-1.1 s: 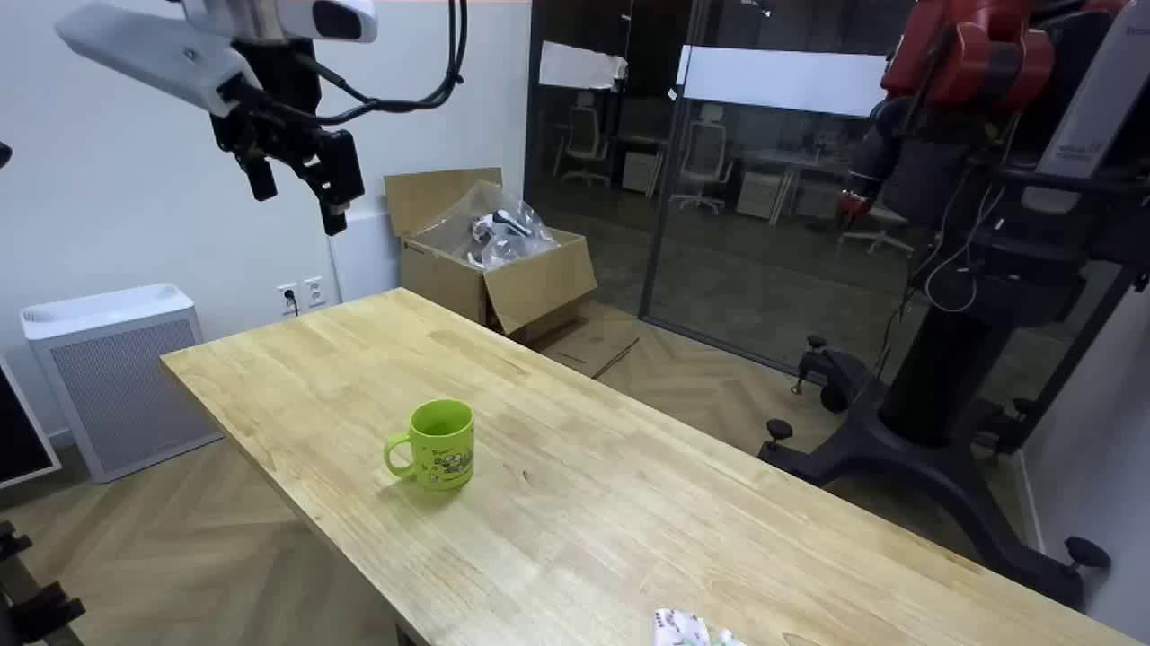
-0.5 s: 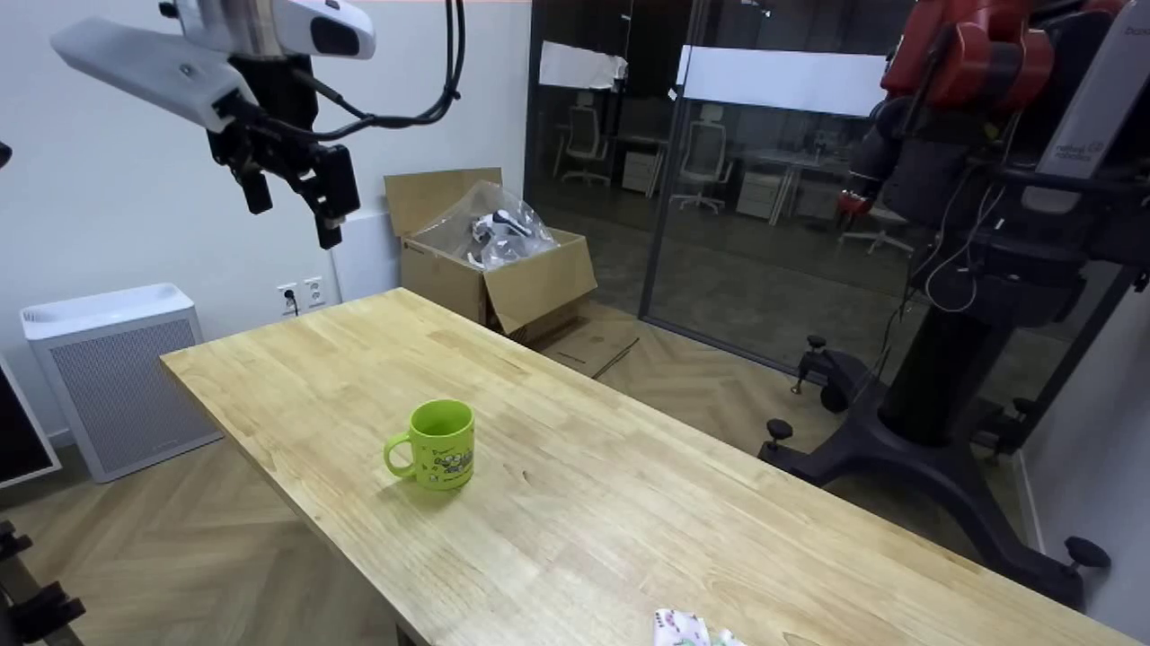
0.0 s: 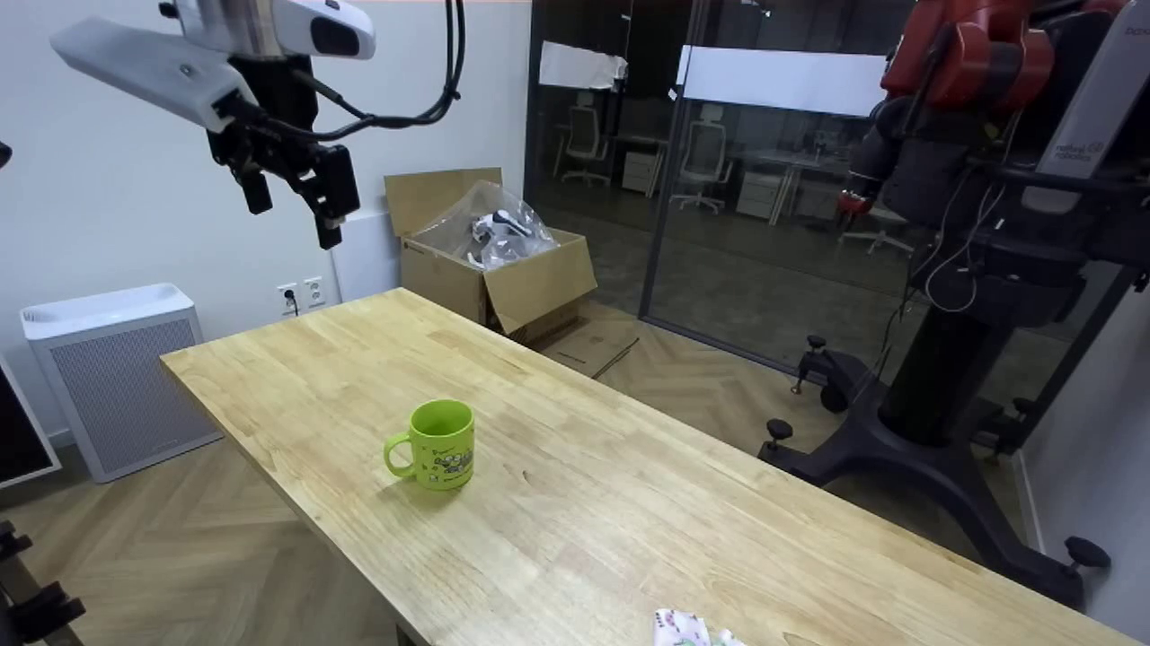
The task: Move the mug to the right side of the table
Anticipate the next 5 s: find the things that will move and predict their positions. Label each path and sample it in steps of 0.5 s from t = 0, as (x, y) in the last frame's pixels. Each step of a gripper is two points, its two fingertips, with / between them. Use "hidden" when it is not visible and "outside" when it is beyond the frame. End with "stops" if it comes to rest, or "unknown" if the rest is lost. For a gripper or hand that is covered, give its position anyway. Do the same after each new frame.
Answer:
gripper: (331, 241)/(266, 209) (338, 243)/(273, 212) (400, 275)/(342, 242) (484, 309)/(422, 286) (537, 323)/(474, 308) (532, 356)/(471, 334) (522, 428)/(464, 402) (517, 436)/(459, 411) (509, 442)/(451, 420) (512, 441)/(456, 422) (497, 444)/(467, 435)

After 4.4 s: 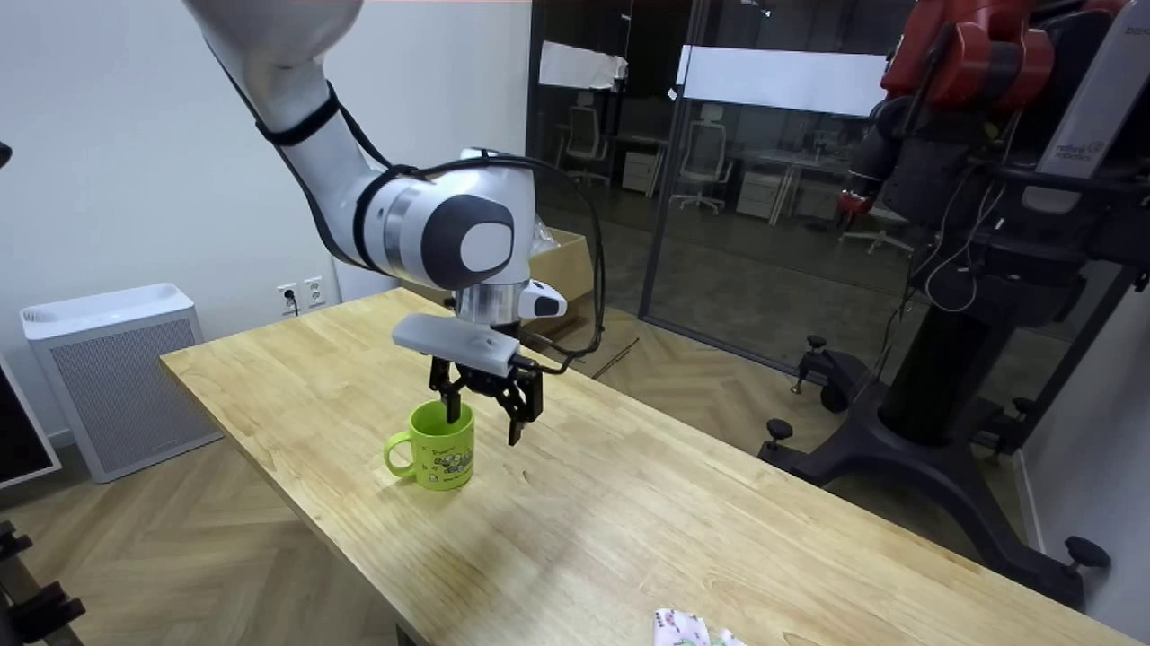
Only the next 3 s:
lime green mug: (435, 447) (438, 444) (440, 441) (438, 441) (483, 458) (514, 484) (516, 485)
gripper: (513, 440)/(457, 421) (501, 444)/(465, 433) (479, 436)/(471, 434) (474, 434)/(468, 433) (516, 453)/(511, 451) (548, 492)/(543, 488) (552, 493)/(542, 474)

